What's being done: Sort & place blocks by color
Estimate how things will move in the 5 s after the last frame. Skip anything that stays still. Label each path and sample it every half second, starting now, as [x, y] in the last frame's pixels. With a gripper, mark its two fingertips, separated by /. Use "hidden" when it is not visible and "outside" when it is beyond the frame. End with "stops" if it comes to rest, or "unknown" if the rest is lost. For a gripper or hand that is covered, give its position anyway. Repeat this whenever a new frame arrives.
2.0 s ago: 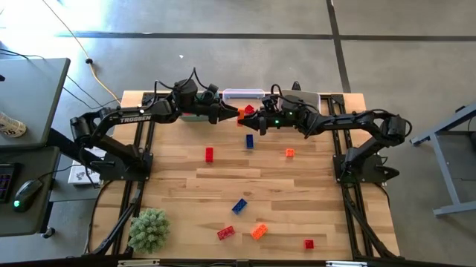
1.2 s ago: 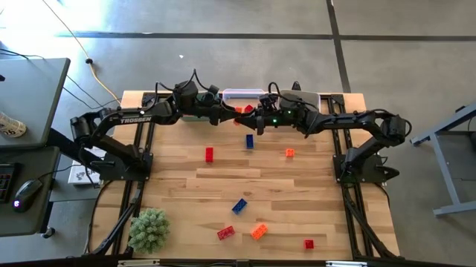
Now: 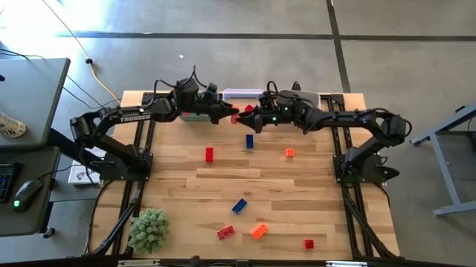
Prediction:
orange block: [234, 115] [218, 99] [207, 101] [205, 103] stops
robot's left gripper: [238, 108]/[239, 110] [217, 94]/[220, 95] [197, 94]/[202, 95] [195, 95]/[204, 98] [203, 96]/[209, 100] [205, 98]/[211, 103] stops
robot's right gripper: [236, 120]/[239, 115] [239, 118]/[242, 113] [240, 119]/[243, 114] [243, 118]/[248, 114] [239, 111]/[245, 106] [240, 122]/[249, 120] [244, 135]/[254, 135] [245, 138]/[255, 138] [244, 142]/[254, 141] stops

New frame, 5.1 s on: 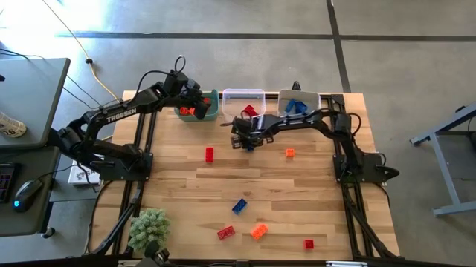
blue block: [251, 143] [251, 141] hidden [287, 105] [289, 108] [291, 112] stops
robot's left gripper: [205, 99]/[211, 105] [205, 98]/[211, 104] [205, 99]/[211, 105] [207, 100]/[213, 106] [210, 104]/[216, 110] [216, 114]/[221, 120] [224, 140]/[227, 147] [223, 170]/[226, 178] [217, 172]/[222, 181] [208, 145]/[216, 151] [206, 144]/[215, 147]
robot's right gripper: [245, 144]/[250, 144] [245, 142]/[250, 141] [258, 122]/[263, 121] [281, 102]/[286, 100] [294, 109]/[299, 107] [292, 106]/[300, 101] [281, 102]/[289, 97] [273, 100]/[281, 94] [269, 110]/[277, 104] stops

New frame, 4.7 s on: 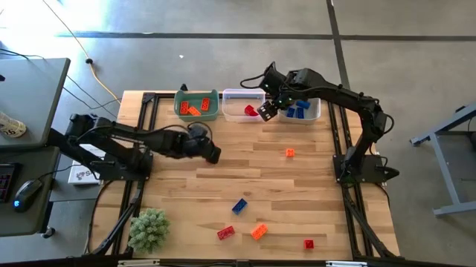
red block: hidden [209, 154] [209, 156] [209, 156] hidden [235, 113] [235, 102] [237, 104] [238, 110] stops
robot's left gripper: [206, 143]/[215, 147] [204, 146]/[214, 149] [205, 152]/[215, 154] [206, 154]/[212, 155] [221, 144]/[225, 146] [232, 111]/[235, 115] [233, 100]/[236, 104] [236, 99]/[239, 104] [235, 98]/[240, 106] [230, 95]/[234, 103] [219, 110]/[223, 119]
robot's right gripper: [268, 111]/[277, 105] [269, 111]/[277, 105] [268, 112]/[276, 105] [268, 115]/[274, 107] [265, 114]/[271, 106] [267, 119]/[275, 113] [265, 124]/[275, 120] [263, 133]/[273, 130] [262, 149]/[271, 144] [261, 169]/[267, 160] [263, 195]/[262, 182]

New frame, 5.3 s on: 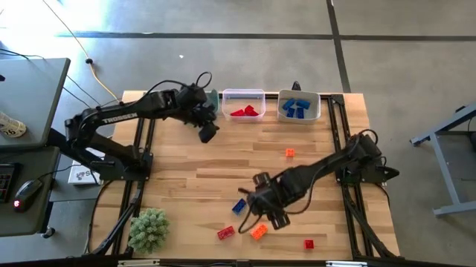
robot's left gripper: [215, 120]/[219, 128] [216, 137]/[220, 145] [216, 144]/[220, 153] [216, 144]/[221, 153] [216, 144]/[221, 153] [216, 142]/[221, 151] [218, 130]/[224, 135] [218, 109]/[224, 112] [216, 103]/[223, 105] [222, 104]/[228, 106] [225, 108]/[230, 111]
robot's right gripper: [266, 211]/[261, 199] [267, 226]/[259, 216] [267, 234]/[259, 224] [266, 234]/[259, 225] [266, 231]/[262, 227] [264, 215]/[261, 210] [251, 178]/[250, 172] [242, 141]/[244, 135] [234, 120]/[236, 115] [230, 113]/[232, 108] [229, 113]/[232, 108]

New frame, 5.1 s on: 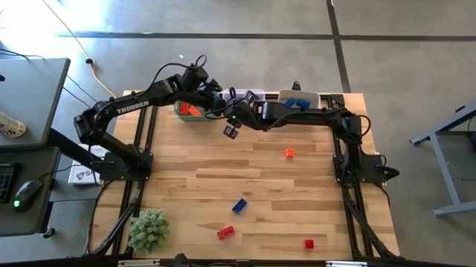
robot's left gripper: [226, 108]/[230, 110] [227, 108]/[229, 109] [226, 106]/[228, 108] [206, 94]/[208, 96] [203, 98]/[206, 100] [202, 102]/[206, 106] [202, 108]/[208, 113] [196, 126]/[201, 133] [193, 143]/[197, 151] [190, 167]/[194, 177] [205, 201]/[207, 211]
robot's right gripper: [229, 113]/[232, 108] [230, 112]/[233, 107] [228, 117]/[235, 106] [228, 122]/[237, 110] [232, 139]/[241, 128] [235, 170]/[238, 157] [242, 192]/[236, 178] [244, 208]/[234, 193] [243, 213]/[234, 199] stops

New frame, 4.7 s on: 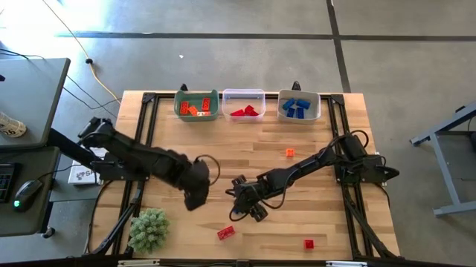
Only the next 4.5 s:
robot's left gripper: [194, 181]/[197, 191] [212, 207]/[214, 218] [217, 202]/[218, 213] [224, 183]/[225, 194] [220, 164]/[220, 176] [220, 158]/[220, 170] [221, 159]/[221, 171] [221, 158]/[221, 170] [221, 158]/[222, 170] [219, 162]/[222, 174]
robot's right gripper: [243, 211]/[235, 197] [245, 212]/[237, 199] [242, 208]/[240, 203] [243, 198]/[242, 193] [248, 170]/[250, 165] [268, 132]/[270, 127] [294, 108]/[298, 104] [299, 103]/[303, 101] [294, 107]/[302, 101] [292, 104]/[300, 98]

